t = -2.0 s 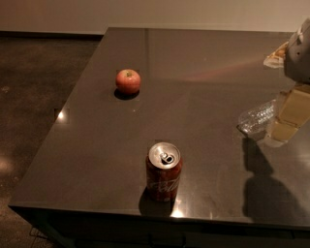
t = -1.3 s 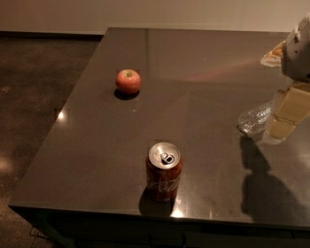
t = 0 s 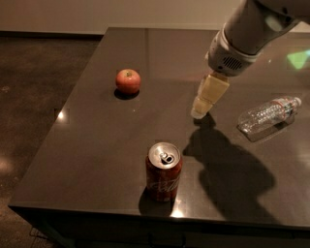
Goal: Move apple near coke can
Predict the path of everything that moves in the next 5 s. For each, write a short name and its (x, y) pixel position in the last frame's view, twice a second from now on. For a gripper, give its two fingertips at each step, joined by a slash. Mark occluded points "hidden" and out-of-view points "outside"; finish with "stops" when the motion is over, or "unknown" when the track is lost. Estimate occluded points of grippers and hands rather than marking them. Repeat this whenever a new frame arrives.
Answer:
robot gripper: (196, 117)/(206, 59) (181, 111)/(195, 59) (168, 107)/(185, 59) (156, 104)/(175, 59) (143, 102)/(164, 59) (131, 102)/(152, 61) (122, 99)/(144, 62) (119, 98)/(140, 63) (119, 95)/(135, 68) (119, 93)/(131, 73) (128, 94)/(136, 74)

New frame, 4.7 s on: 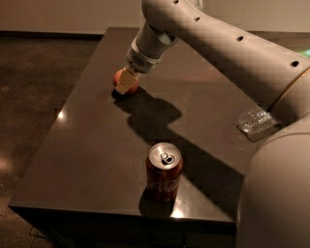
red apple: (126, 82) (137, 83) (149, 84) (162, 87) (174, 96) (184, 110) (192, 122) (197, 129) (195, 136) (191, 147) (185, 156)
robot gripper: (119, 93)/(130, 74) (132, 94)/(139, 74) (145, 96)/(149, 75) (160, 100)/(161, 76) (176, 112)/(172, 83) (189, 126)/(180, 94) (199, 140)/(186, 104) (205, 148)/(189, 110) (205, 155)/(186, 118) (203, 166)/(180, 129) (198, 174)/(173, 137)

